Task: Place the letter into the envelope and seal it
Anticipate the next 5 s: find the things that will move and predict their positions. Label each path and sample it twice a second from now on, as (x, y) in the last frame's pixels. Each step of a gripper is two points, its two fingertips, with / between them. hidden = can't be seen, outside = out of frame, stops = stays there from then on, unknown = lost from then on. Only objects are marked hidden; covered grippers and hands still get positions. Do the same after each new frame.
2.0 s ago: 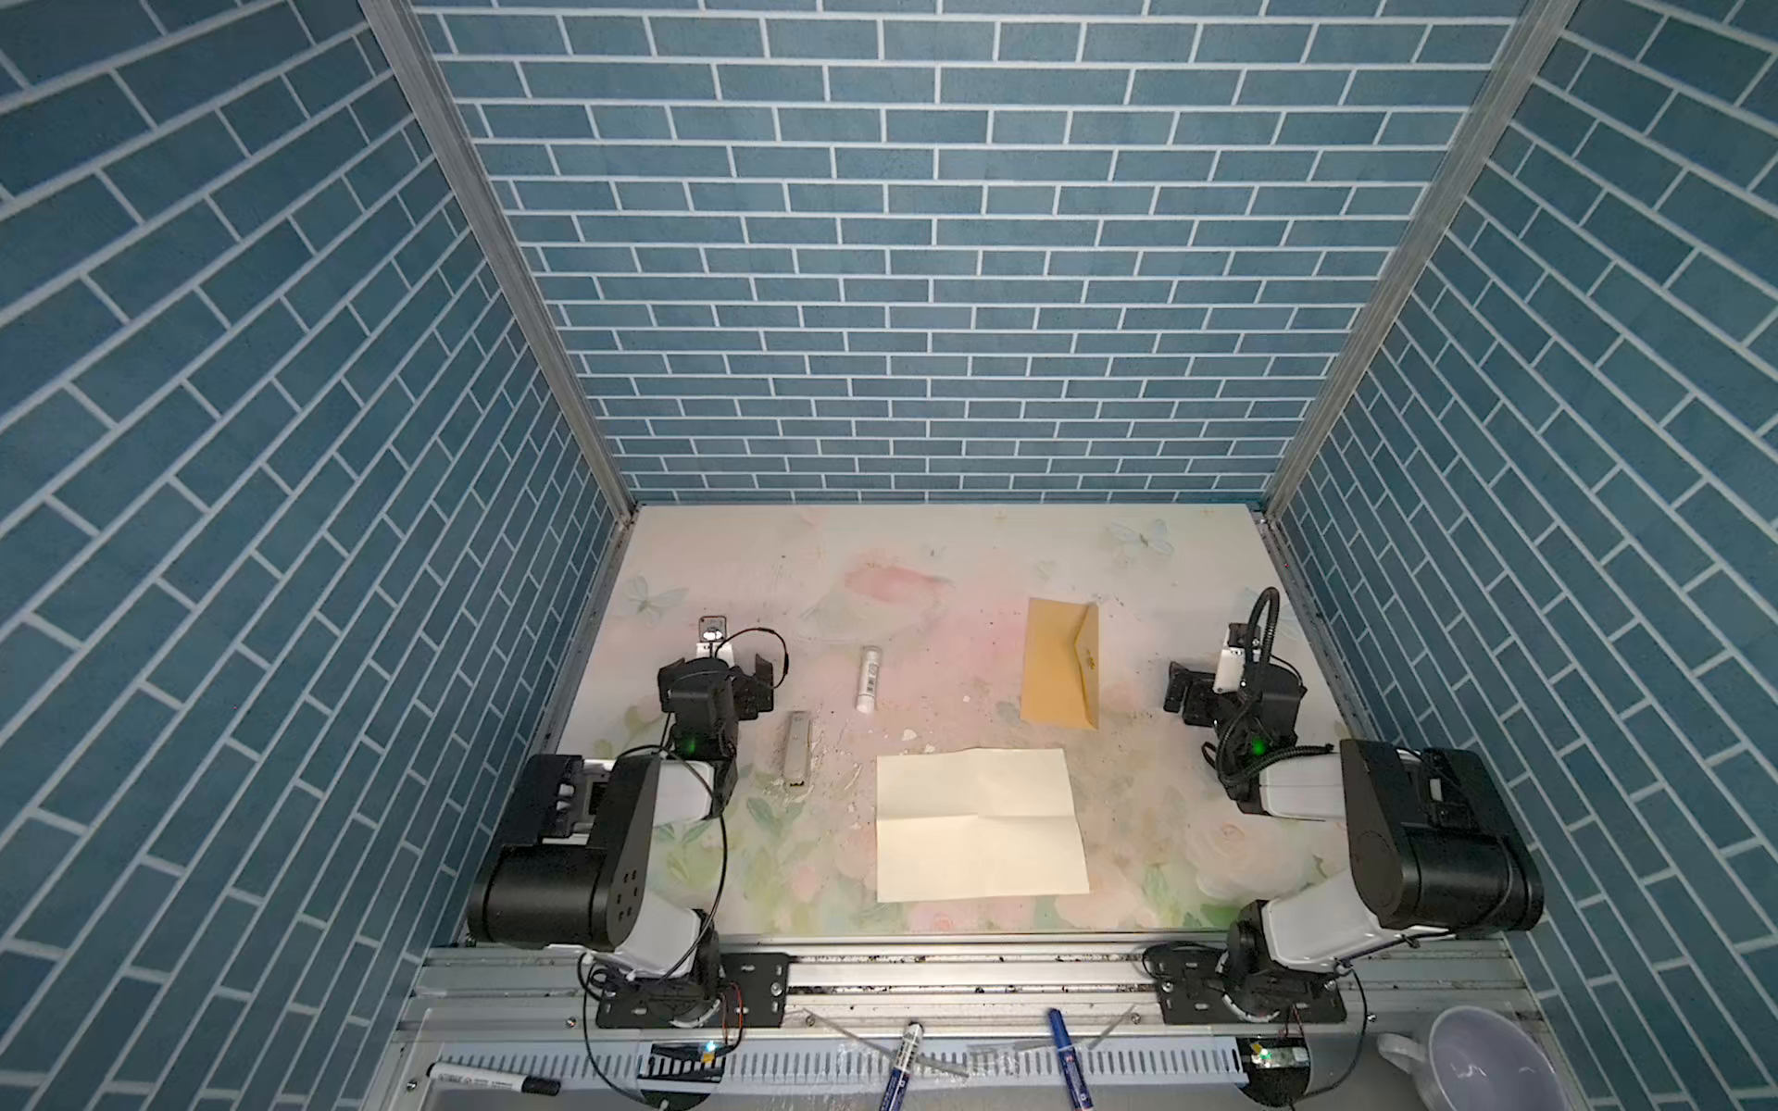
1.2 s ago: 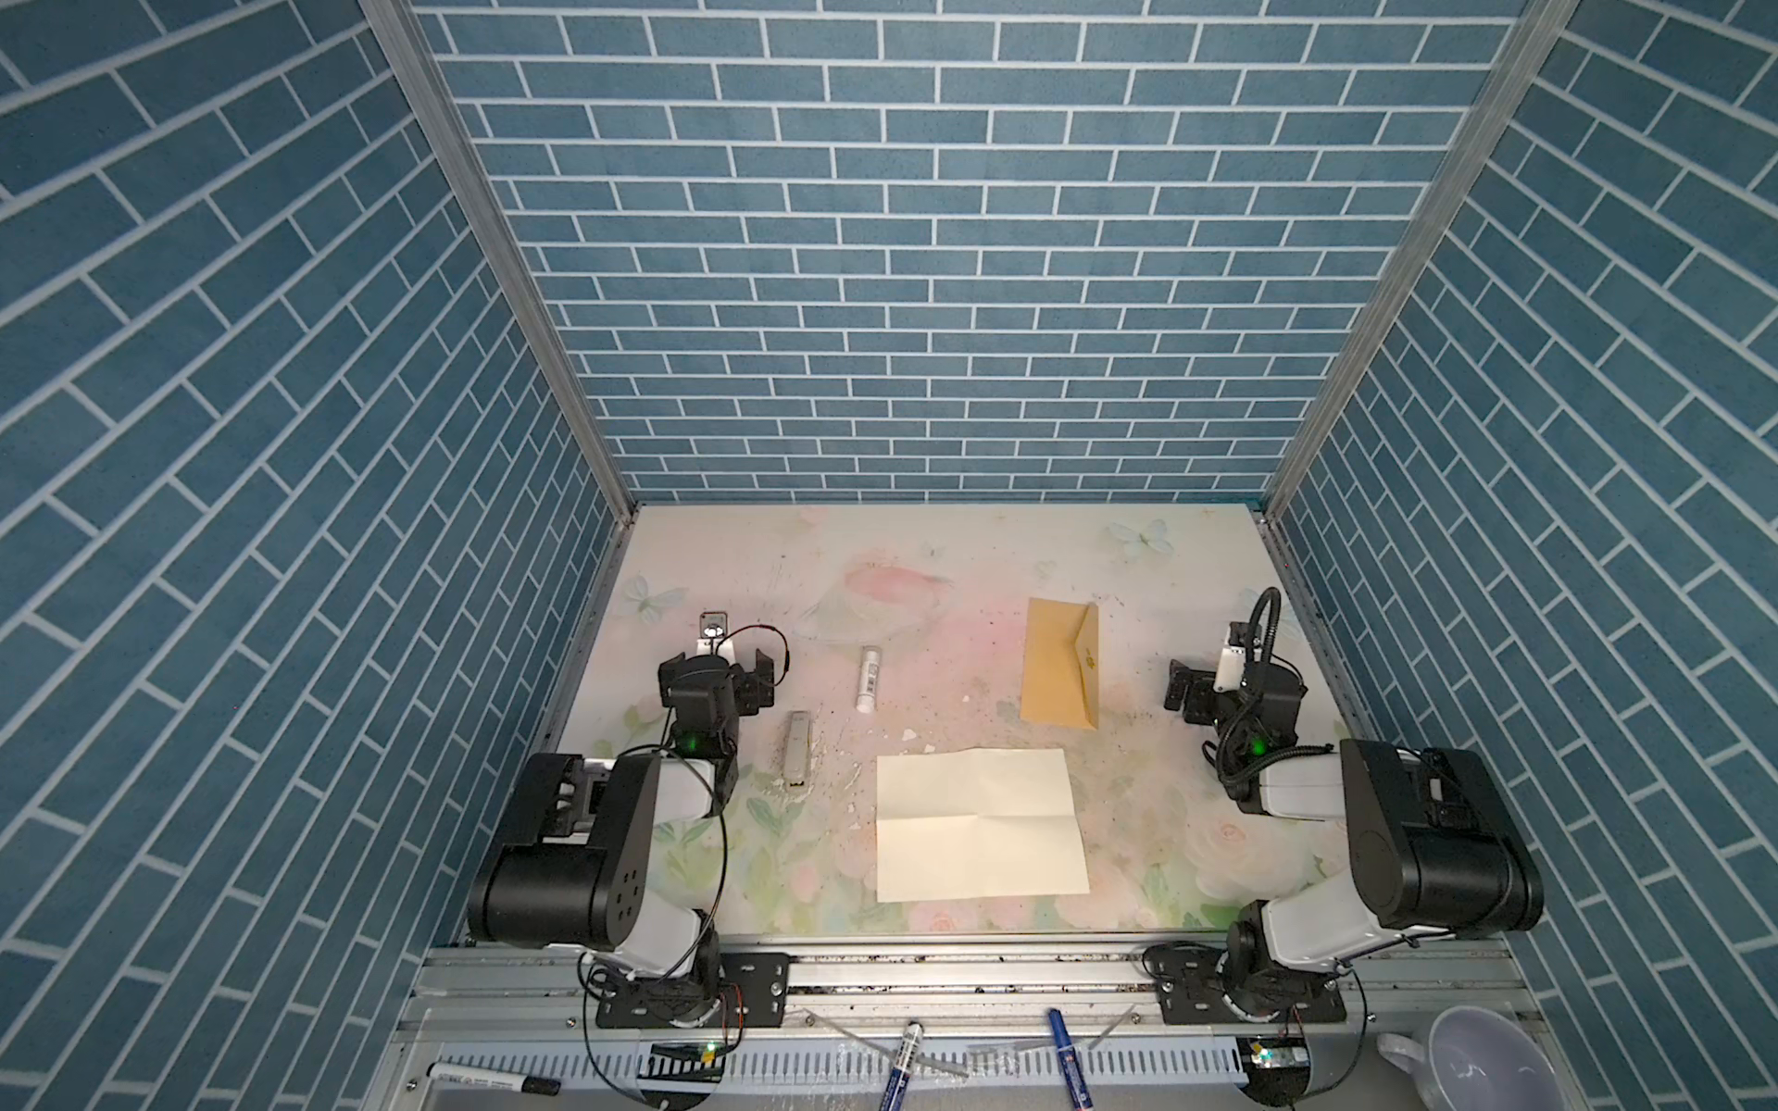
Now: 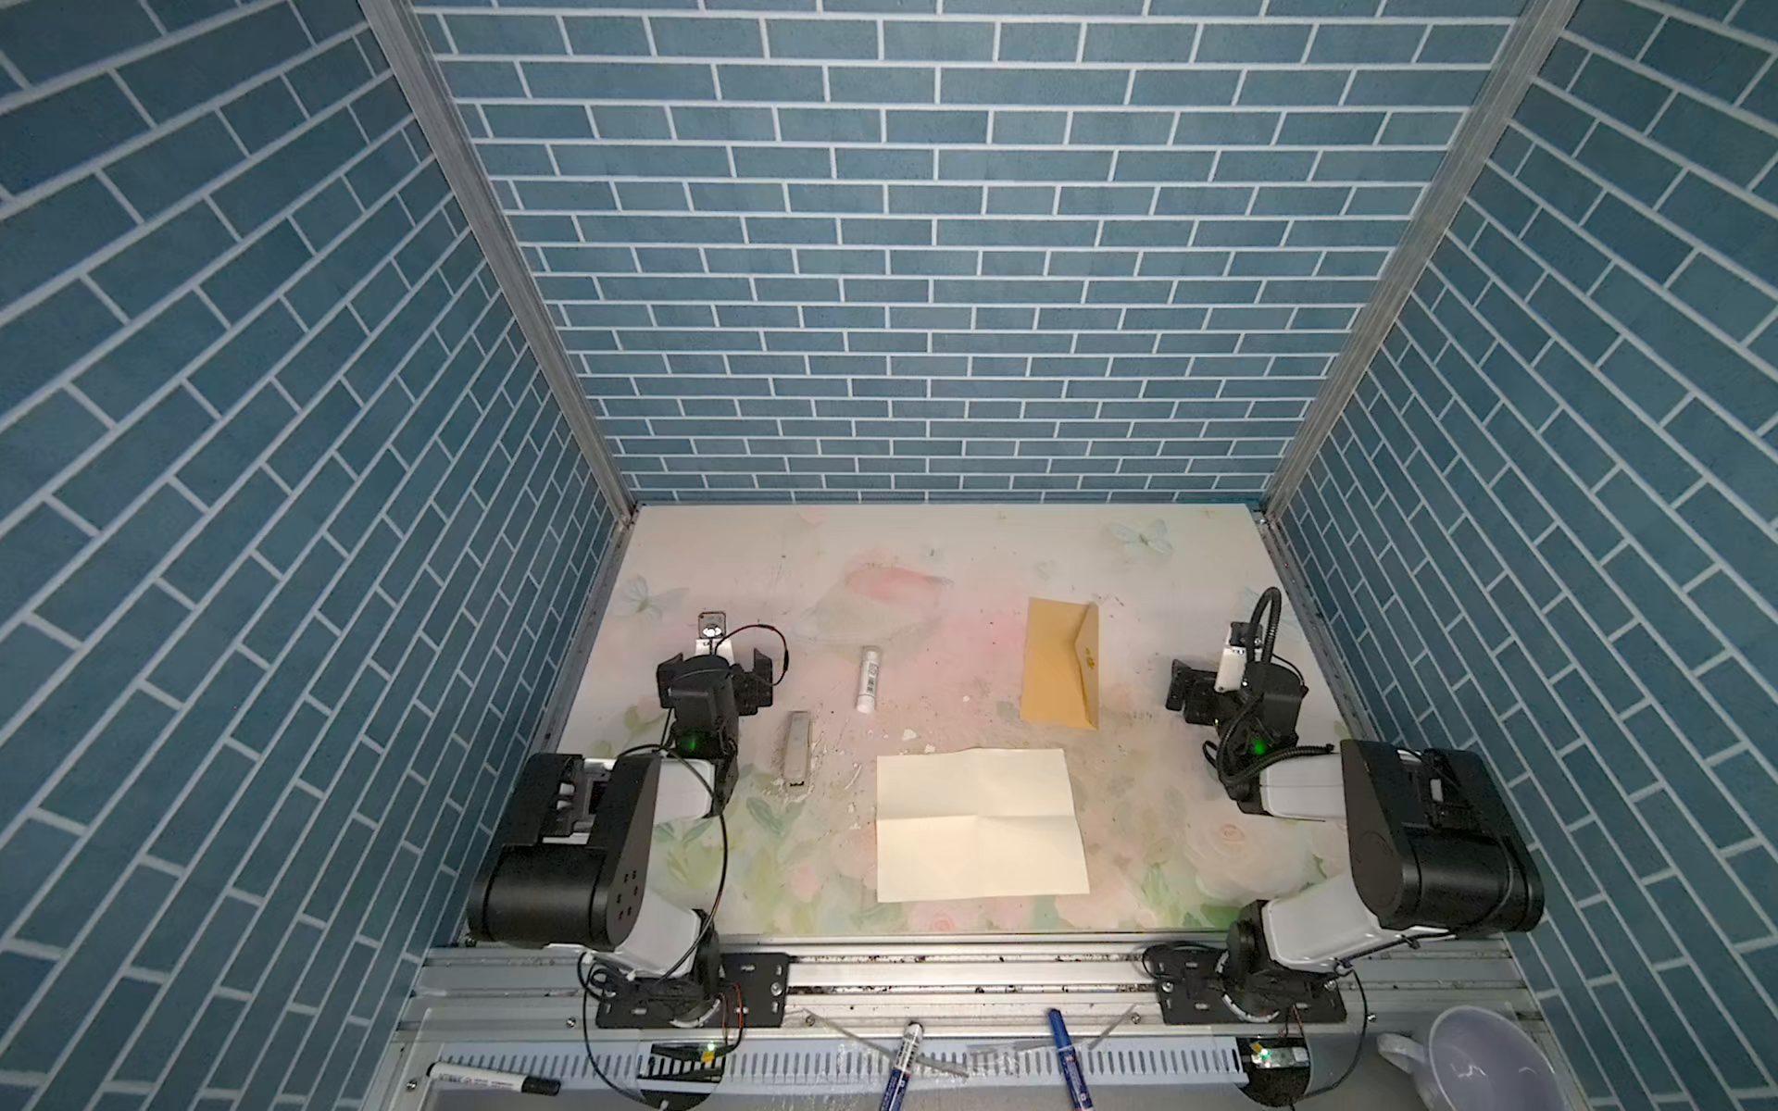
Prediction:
robot's left gripper: (686, 656)/(755, 653) (710, 594)/(792, 593) (901, 708)/(941, 727) (918, 782)/(938, 791) (905, 806)/(925, 813) (899, 809)/(917, 815) (903, 805)/(921, 810) (893, 788)/(919, 792) (892, 764)/(919, 764) (900, 778)/(926, 777) (901, 777)/(926, 777)
robot's right gripper: (1177, 664)/(1241, 672) (1202, 584)/(1269, 590) (1114, 688)/(1162, 689) (1096, 766)/(1139, 781) (1079, 781)/(1121, 800) (1064, 792)/(1108, 815) (1042, 815)/(1088, 820) (1014, 842)/(1049, 786) (992, 902)/(992, 820) (995, 912)/(983, 840) (986, 903)/(976, 842)

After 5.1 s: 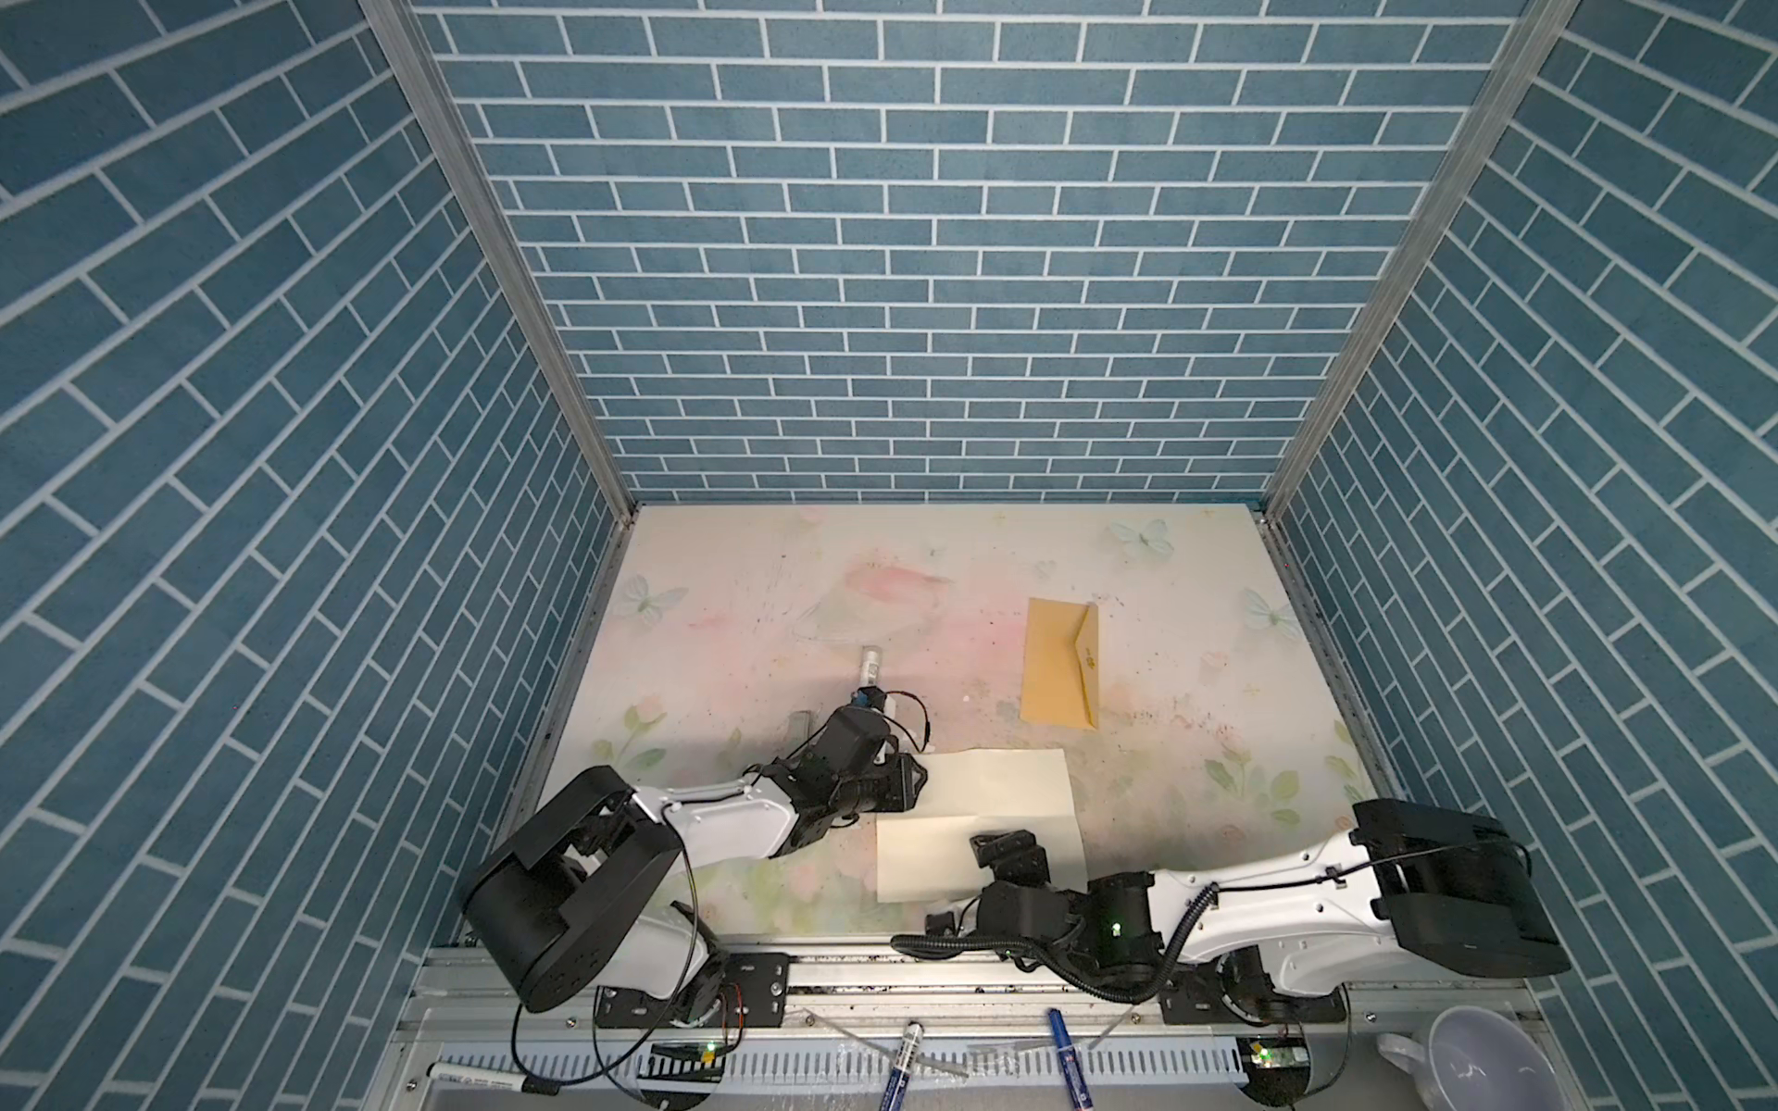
cream paper letter: (981, 822) (986, 814) (986, 803) (997, 800) (1004, 750) (1005, 705) (1002, 705) (996, 715) (992, 707) stops
robot's left gripper: (902, 777)/(926, 777) (905, 774)/(929, 774) (909, 773)/(932, 773) (913, 708)/(954, 712) (879, 613)/(940, 645) (902, 635)/(949, 693) (905, 645)/(946, 710) (935, 663)/(956, 712) (950, 687)/(951, 689) stops
robot's right gripper: (986, 901)/(976, 842) (989, 877)/(983, 845) (985, 854)/(984, 851) (993, 841)/(993, 840) (1031, 729)/(1032, 728) (1037, 680)/(1038, 679) (1026, 695)/(1027, 694) (1023, 703)/(1023, 701) (1020, 707)/(1031, 687) (1036, 700)/(1068, 654) (1034, 686)/(1045, 669)

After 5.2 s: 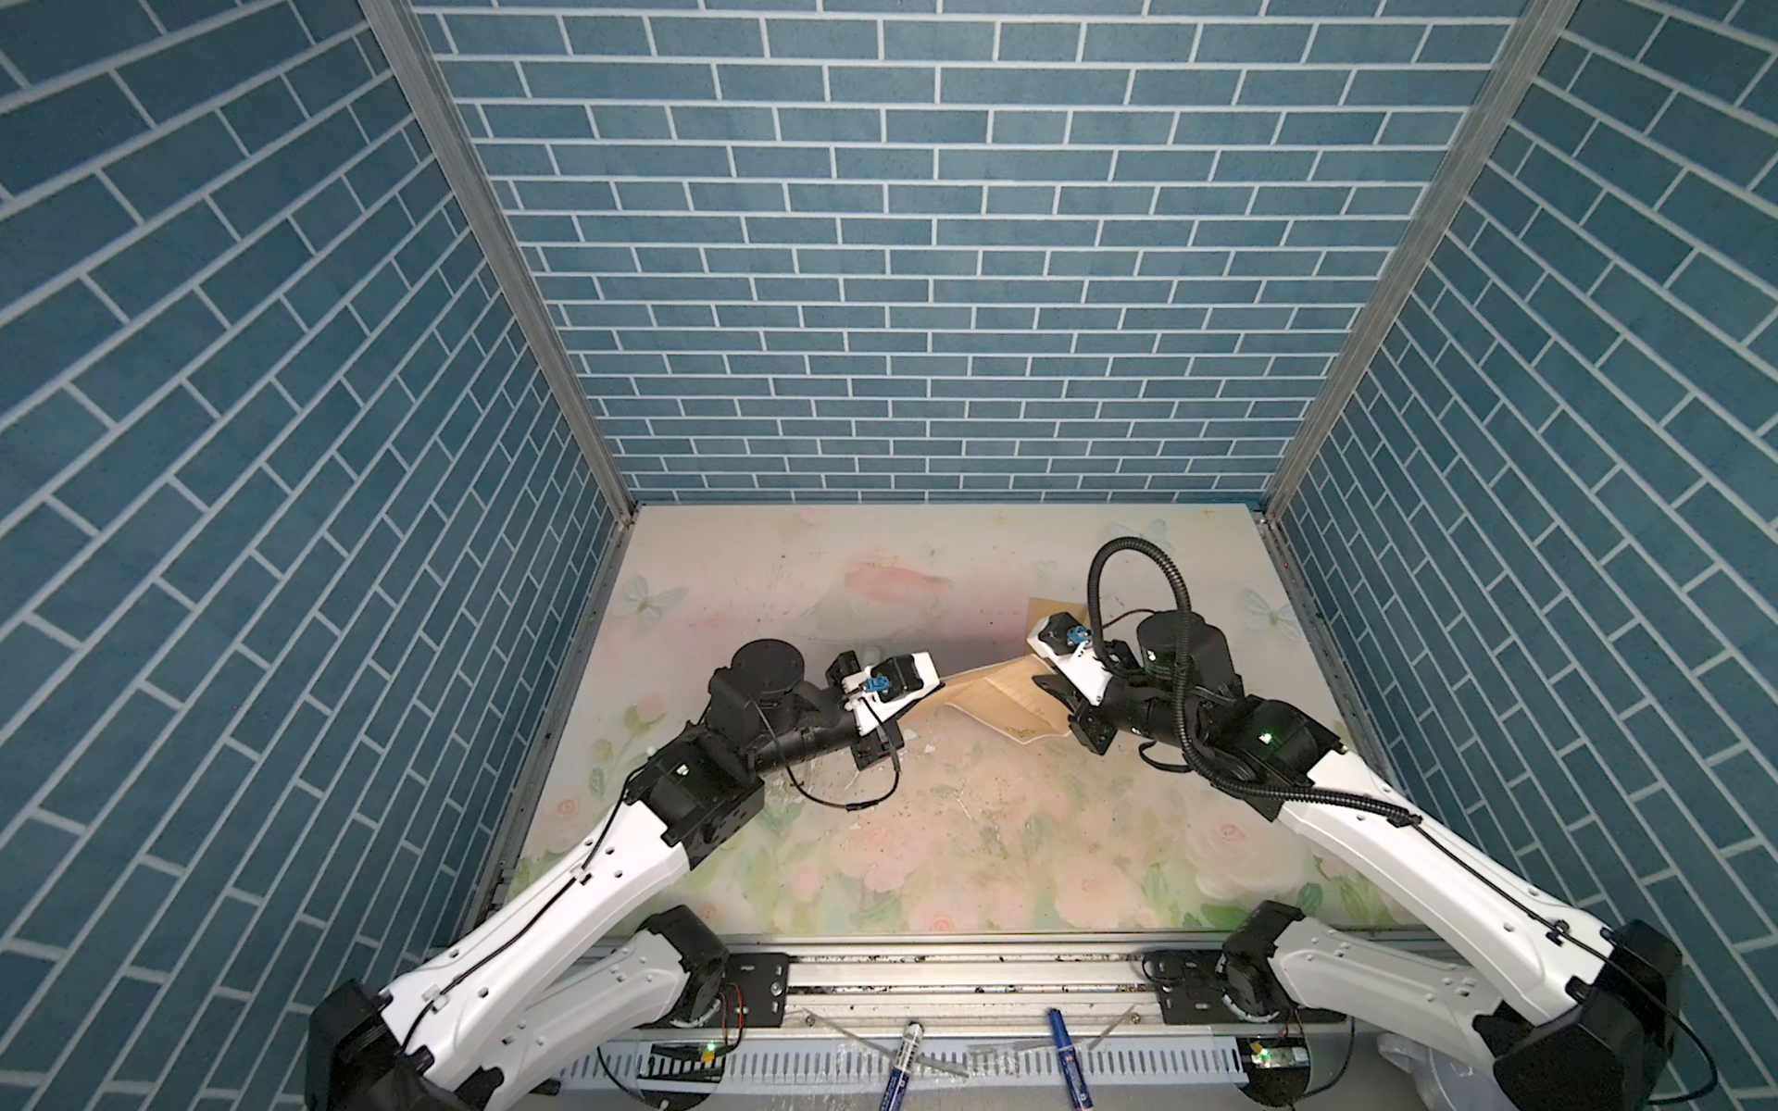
cream paper letter: (1000, 697) (1006, 678) (1003, 697) (983, 753) (995, 755) (1003, 739) stops
robot's left gripper: (943, 684)/(943, 685) (941, 680)/(950, 707) (936, 634)/(962, 705) (977, 663)/(989, 716) (992, 680)/(997, 710) (996, 691)/(998, 700) (997, 696)/(998, 697) (976, 704)/(976, 705) (976, 708)/(976, 709) stops
robot's right gripper: (1036, 679)/(1039, 675) (1044, 660)/(1044, 659) (1044, 658)/(1044, 657) (1017, 699)/(1018, 698) (1012, 708)/(1012, 707) (1011, 711)/(1011, 709) (1015, 707)/(1018, 697) (1063, 721)/(1094, 657) (1033, 749)/(1046, 683) (1003, 725)/(1006, 699) (1001, 709)/(1001, 708)

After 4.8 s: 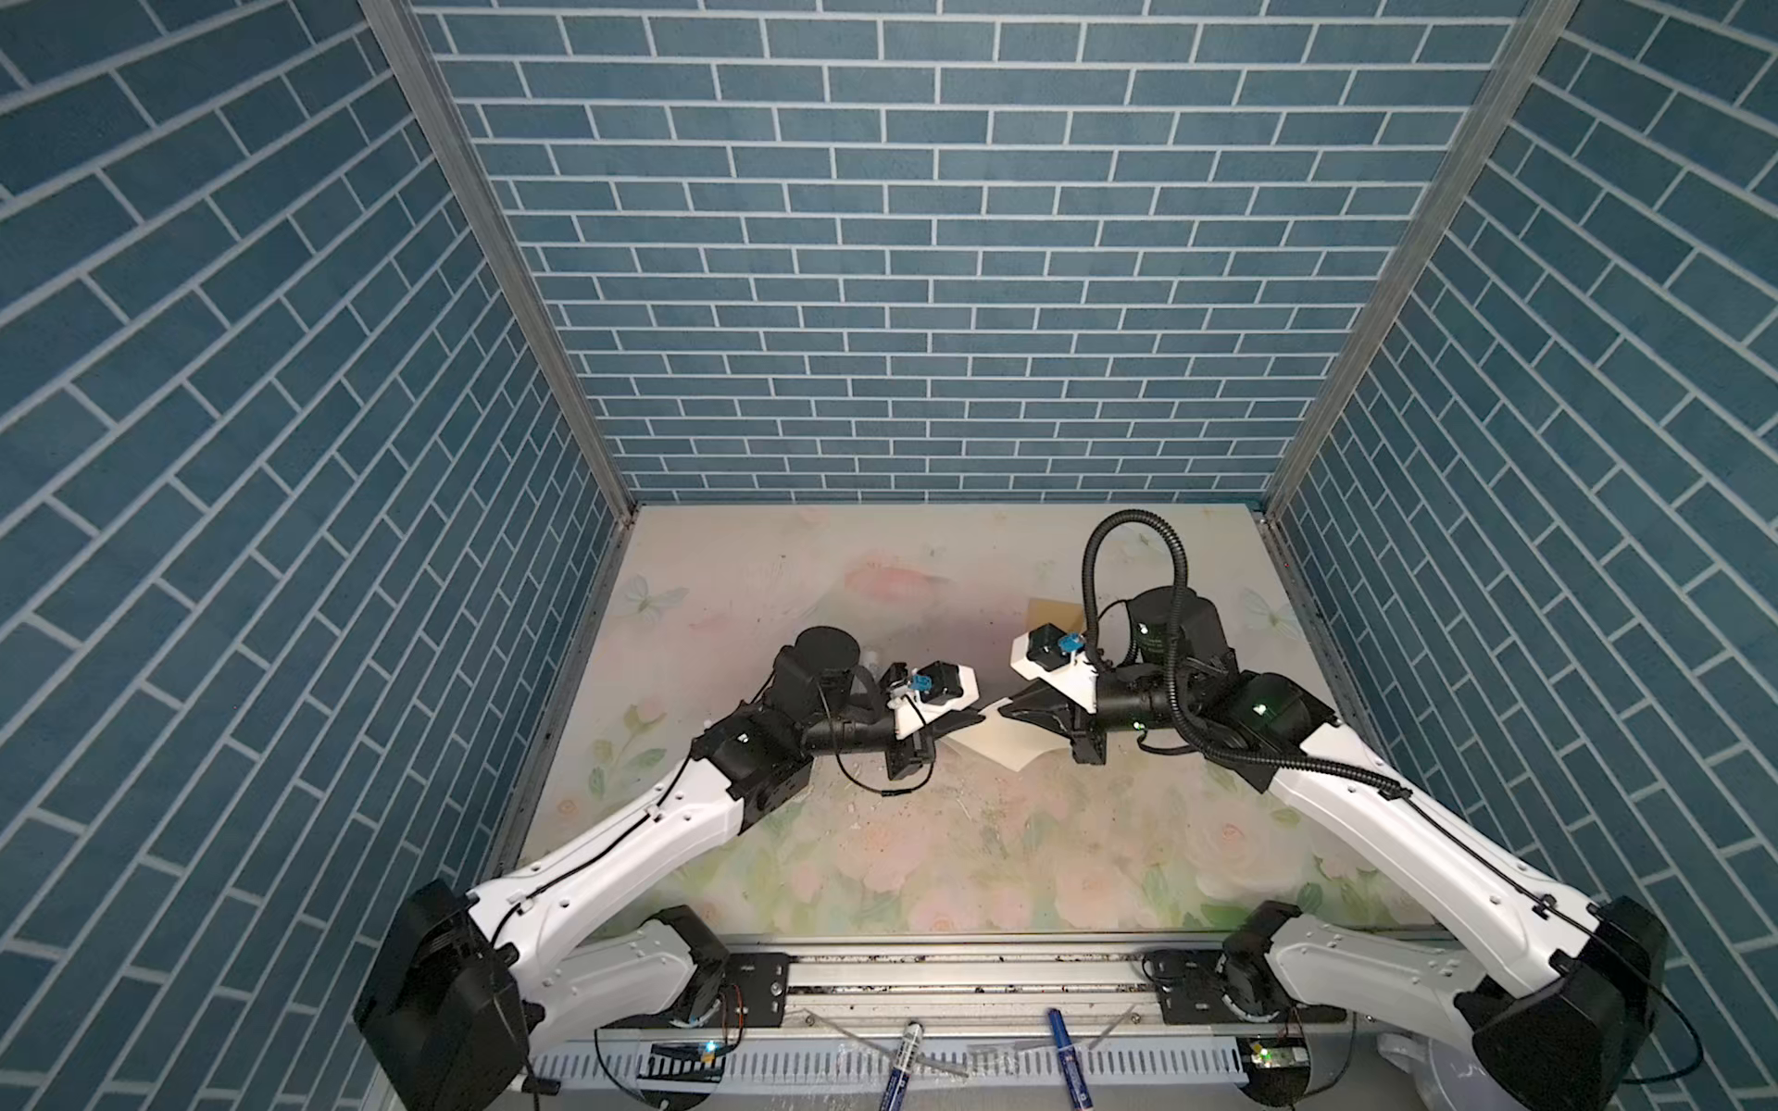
robot's left gripper: (984, 717)/(984, 718) (982, 718)/(984, 730) (979, 727)/(980, 729) (973, 729)/(975, 737) (972, 734)/(972, 735) (973, 729)/(973, 731) (975, 730)/(975, 731) (975, 731)/(976, 732) (961, 715)/(970, 749) (941, 705)/(956, 761) (972, 728)/(975, 747)
robot's right gripper: (1000, 711)/(1000, 710) (1011, 701)/(1011, 699) (1024, 689)/(1024, 687) (1036, 682)/(1036, 681) (1034, 685)/(1044, 659) (1040, 710)/(1057, 657) (996, 735)/(1001, 700) (985, 730)/(985, 717) (987, 724)/(987, 722) (991, 736)/(991, 734) (985, 747)/(985, 745)

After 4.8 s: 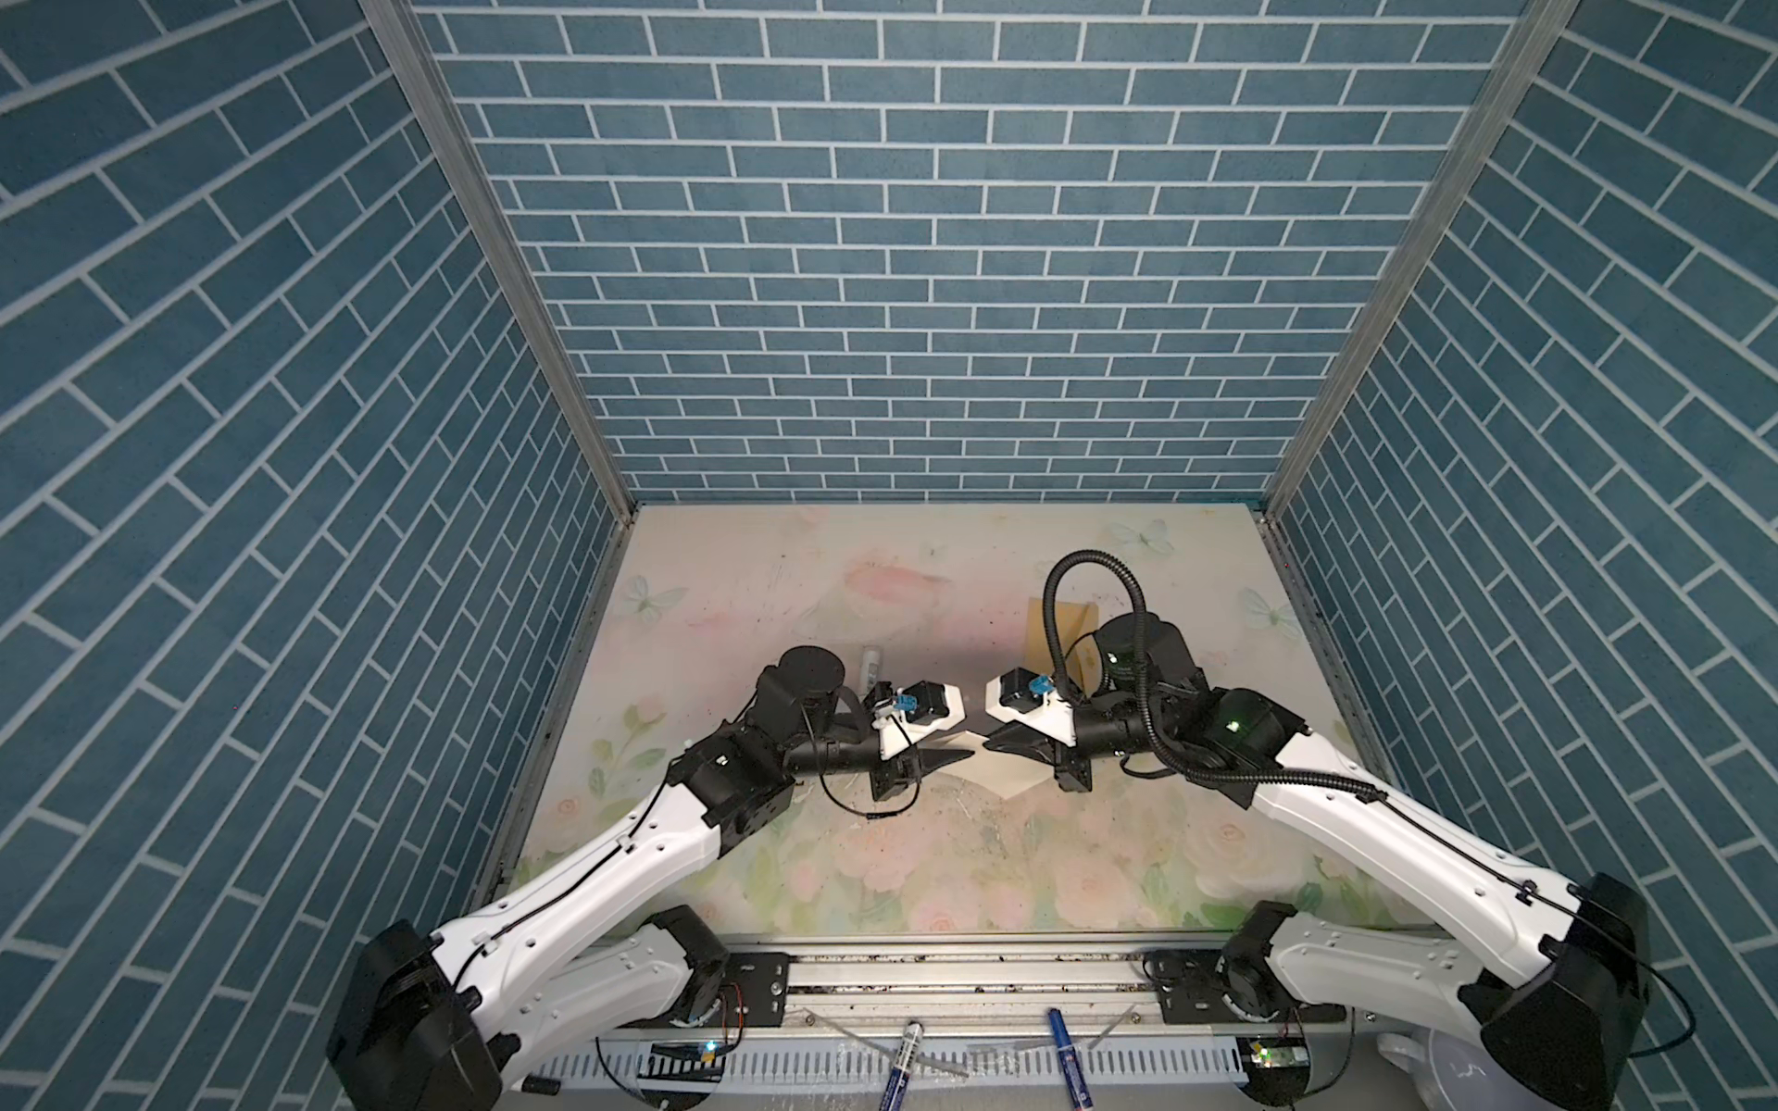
cream paper letter: (995, 764) (995, 761) (981, 753) (981, 751) (981, 749) (981, 747) (980, 744) (975, 744) (943, 703) (918, 662) (921, 657)
robot's left gripper: (966, 722)/(973, 754) (975, 738)/(975, 739) (973, 736)/(973, 737) (970, 734)/(970, 736) (967, 733)/(967, 734) (964, 734)/(965, 735) (963, 733)/(964, 735) (957, 730)/(957, 732) (922, 679)/(922, 680) (898, 655)/(900, 655) (902, 648)/(903, 649)
robot's right gripper: (985, 746)/(985, 745) (985, 745)/(985, 744) (996, 734)/(997, 722) (998, 730)/(998, 729) (1007, 736)/(1008, 732) (1013, 740)/(1014, 730) (1020, 740)/(1020, 739) (1029, 740)/(1029, 739) (1042, 705)/(1070, 667) (1062, 625)/(1110, 609) (1065, 638)/(1100, 628)

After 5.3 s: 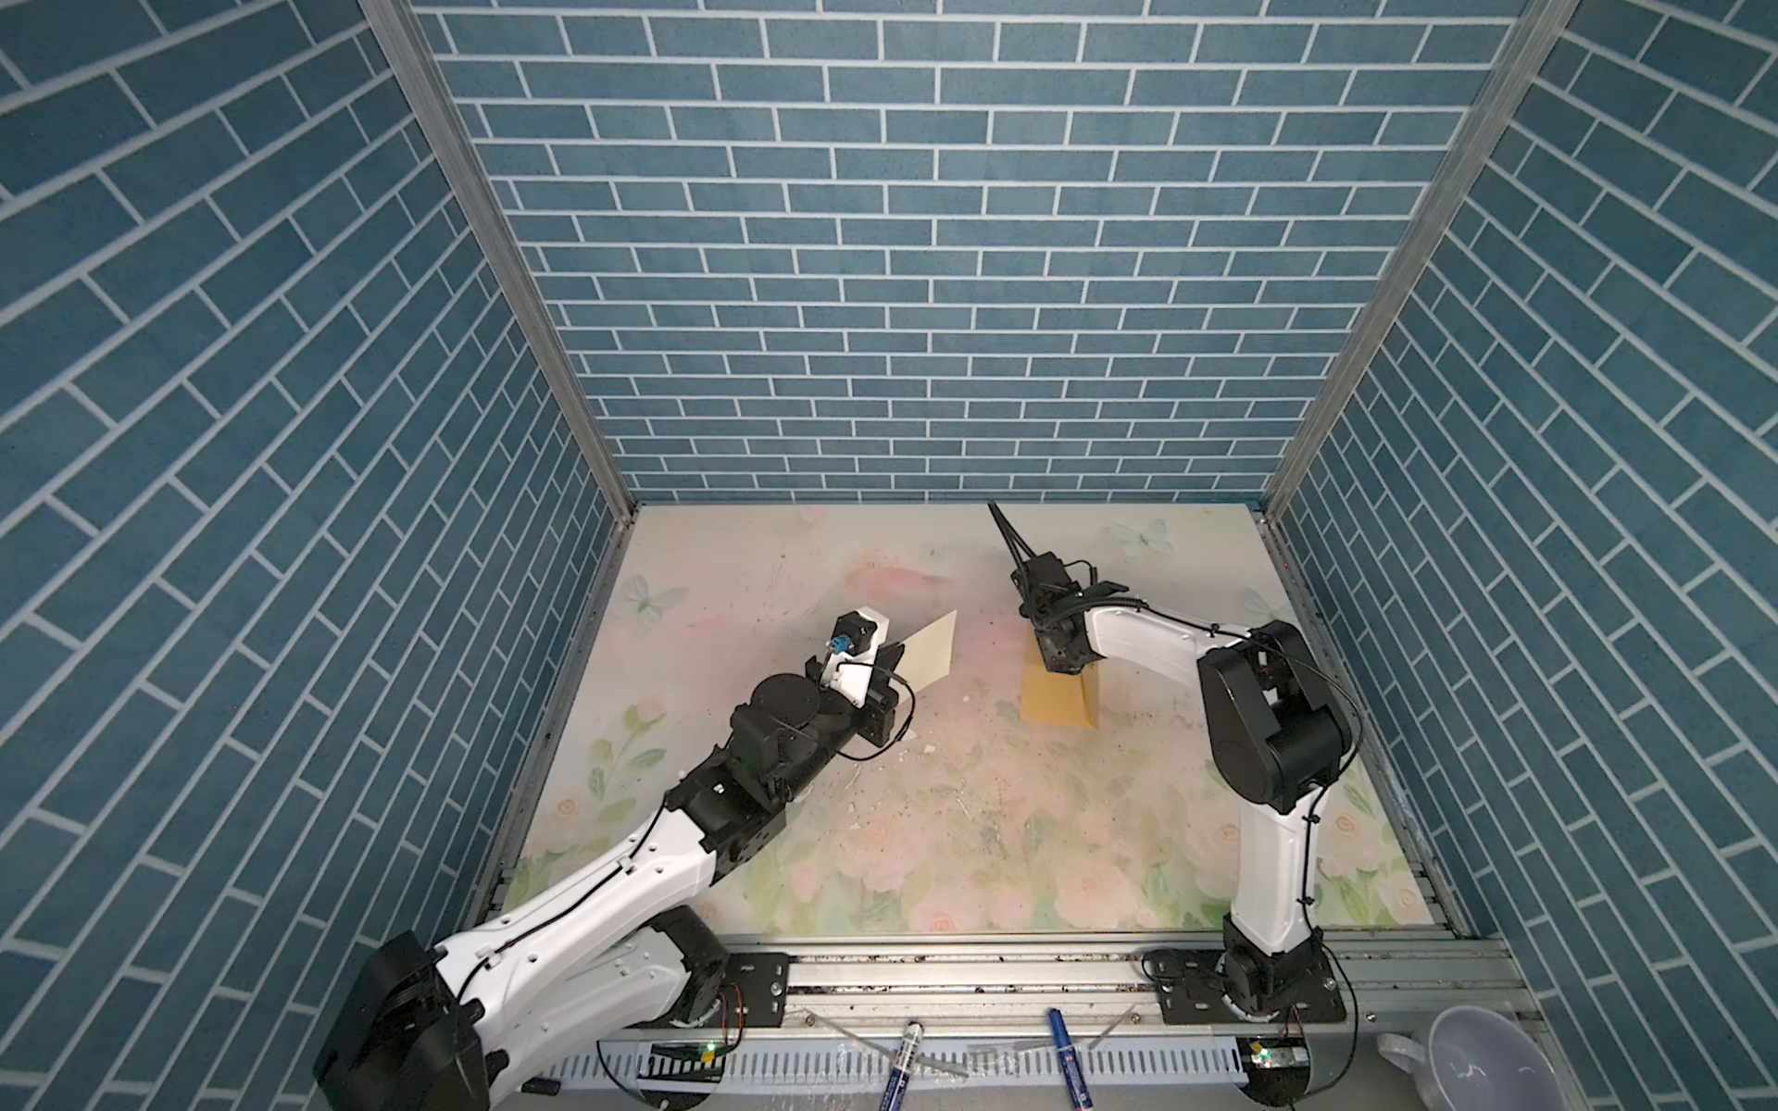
cream paper letter: (922, 655) (922, 655) (926, 659) (935, 669) (943, 680) (950, 692) (953, 690) (953, 686) (963, 612) (977, 583) (983, 583)
brown envelope: (1061, 661) (1028, 666) (1000, 682) (987, 714) stops
robot's left gripper: (903, 648)/(904, 648) (901, 647)/(902, 647) (901, 647)/(902, 647) (915, 657)/(916, 657) (931, 679)/(932, 680) (930, 679)/(931, 680) (929, 679)/(930, 679) (933, 672)/(934, 672) (930, 583)/(931, 583) stops
robot's right gripper: (1074, 647)/(1096, 640) (1063, 641)/(1065, 640) (1022, 646)/(1023, 646) (1012, 678)/(1013, 678) (1004, 683)/(1029, 679) (1022, 688)/(1053, 682) (1034, 697)/(1061, 691) (1028, 696)/(1066, 687) (1027, 606)/(1080, 604) (1030, 582)/(1041, 604) (1007, 582)/(1007, 609)

